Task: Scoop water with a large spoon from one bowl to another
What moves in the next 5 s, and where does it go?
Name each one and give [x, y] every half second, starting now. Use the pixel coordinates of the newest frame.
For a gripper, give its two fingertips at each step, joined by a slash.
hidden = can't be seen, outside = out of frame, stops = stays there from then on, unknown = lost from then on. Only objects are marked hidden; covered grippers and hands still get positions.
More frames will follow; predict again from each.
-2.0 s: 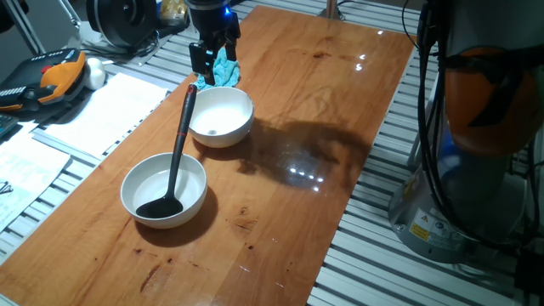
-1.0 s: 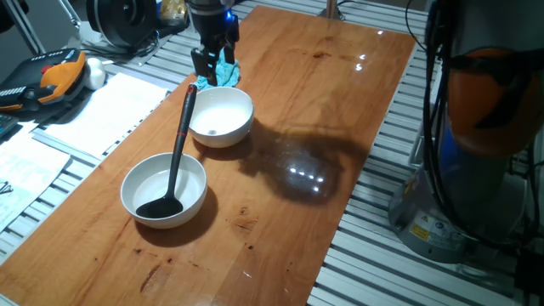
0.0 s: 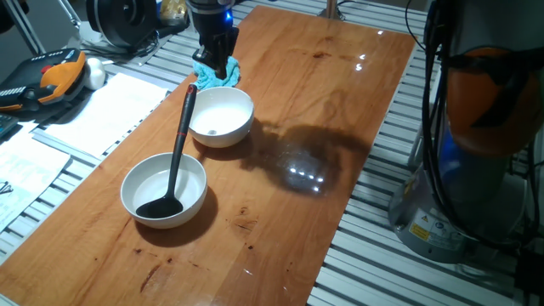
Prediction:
gripper: [220, 76]/[221, 75] [220, 77]/[220, 77] [218, 80]/[218, 80] [216, 84]/[216, 84] [215, 87]/[215, 87] [212, 92]/[212, 92] [211, 96]/[211, 96] [209, 103]/[209, 103] [207, 110]/[207, 110] [206, 109]/[206, 109] [206, 104]/[206, 104]

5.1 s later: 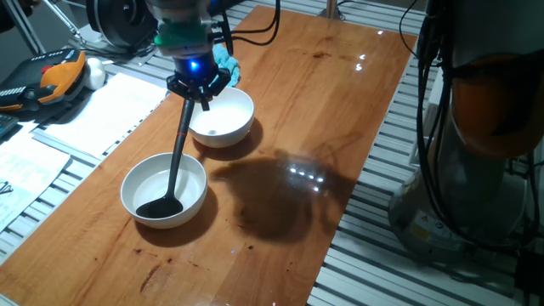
gripper: [205, 105]/[205, 105] [204, 104]/[204, 104] [204, 104]/[204, 104] [204, 104]/[204, 104] [200, 104]/[200, 104] [183, 109]/[183, 109] [178, 116]/[178, 116] [171, 120]/[171, 120] [167, 118]/[167, 118] stops

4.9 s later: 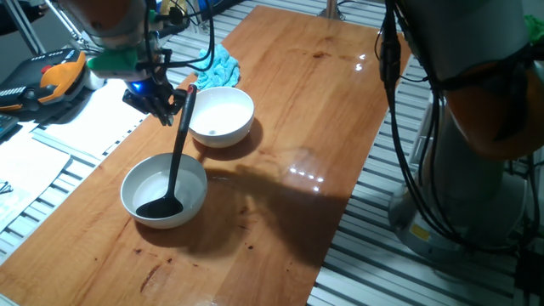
gripper: [165, 119]/[169, 119] [161, 118]/[173, 119] [161, 118]/[174, 119] [161, 119]/[174, 120] [164, 122]/[176, 122] [163, 125]/[178, 127] [158, 125]/[185, 129] [159, 128]/[188, 132] [165, 131]/[193, 136] stops

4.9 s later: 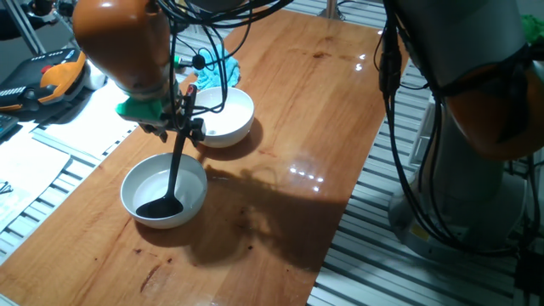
gripper: [166, 136]/[193, 141] [165, 135]/[192, 139] [167, 136]/[194, 141] [175, 142]/[194, 145] [181, 143]/[190, 144] [182, 143]/[190, 144] [181, 140]/[190, 141] [180, 137]/[189, 138] [181, 135]/[190, 135] stops

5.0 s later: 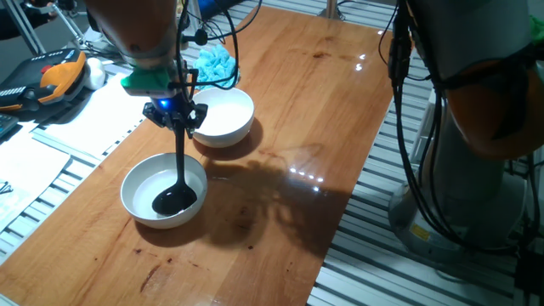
gripper: [179, 132]/[188, 132] [177, 130]/[187, 131] [175, 129]/[184, 129] [173, 128]/[183, 128] [170, 128]/[180, 129] [169, 129]/[178, 131] [168, 133]/[178, 135] [168, 134]/[178, 136] [170, 134]/[179, 136] [173, 140]/[182, 142] [174, 140]/[184, 141]

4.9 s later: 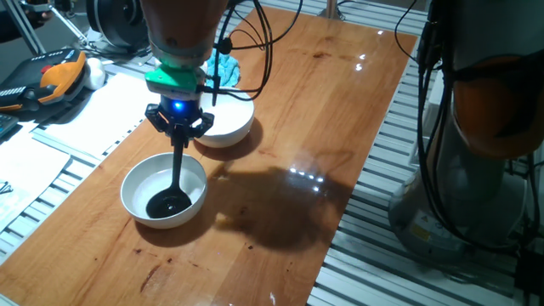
black ladle: [173, 161] [172, 155] [171, 150] [170, 142] [170, 135] [170, 130] [171, 126] [171, 122] [176, 112] [182, 101] [190, 92]
gripper: [174, 140]/[184, 142] [174, 135]/[184, 137] [172, 128]/[181, 130] [171, 122]/[181, 124] [168, 113]/[178, 114] [166, 112]/[176, 112] [166, 109]/[176, 109] [167, 103]/[177, 103] [169, 96]/[179, 96] [176, 86]/[186, 86] [186, 77]/[196, 77]

